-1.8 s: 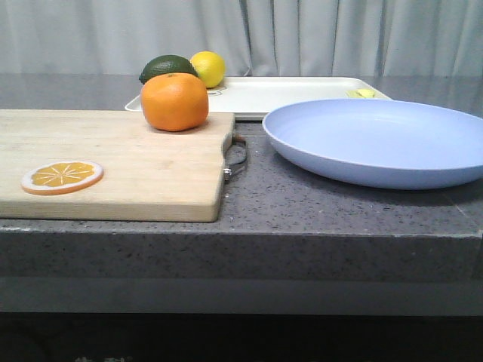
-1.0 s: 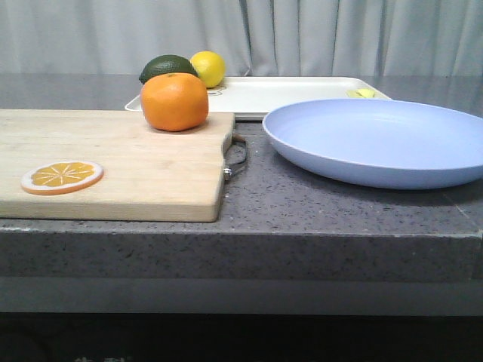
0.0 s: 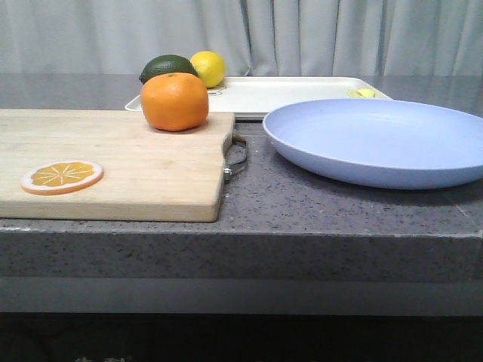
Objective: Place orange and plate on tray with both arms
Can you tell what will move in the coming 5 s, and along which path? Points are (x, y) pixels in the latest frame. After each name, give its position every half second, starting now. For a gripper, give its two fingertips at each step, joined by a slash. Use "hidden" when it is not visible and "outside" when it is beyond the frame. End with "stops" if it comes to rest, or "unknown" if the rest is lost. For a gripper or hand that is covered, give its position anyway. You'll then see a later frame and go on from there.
orange: (174, 102) (174, 102) (174, 102) (174, 102) (174, 102) (174, 102) (211, 81) (294, 78) (346, 99) (375, 118) (377, 119)
robot's left gripper: outside outside outside outside (156, 53)/(200, 61) (167, 91)/(210, 103) (173, 92)/(211, 100) (286, 57)/(330, 66) (360, 106)/(415, 123) (354, 56)/(424, 66) outside

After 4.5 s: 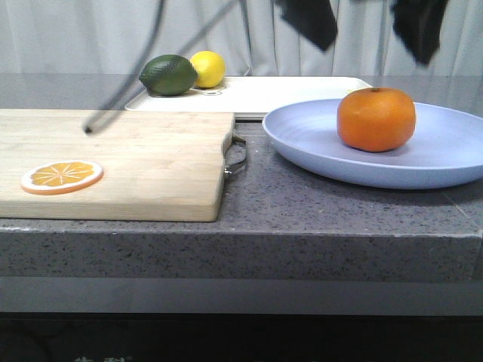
orange: (377, 119) (377, 119) (377, 119) (377, 119) (377, 119) (360, 113) (357, 109) (326, 81) (301, 71) (290, 81) (288, 83)
light blue plate: (383, 143) (383, 143) (383, 143) (383, 143) (383, 143) (369, 137) (364, 130) (316, 89) (284, 70) (278, 80) (277, 84)
robot's left gripper: (353, 46)/(425, 55) outside outside outside outside outside outside outside outside outside outside
robot's right gripper: outside outside outside outside (467, 109)/outside outside outside (416, 55)/(420, 58) (361, 82)/(364, 84) (346, 67)/(365, 80) (367, 2)/(398, 15)

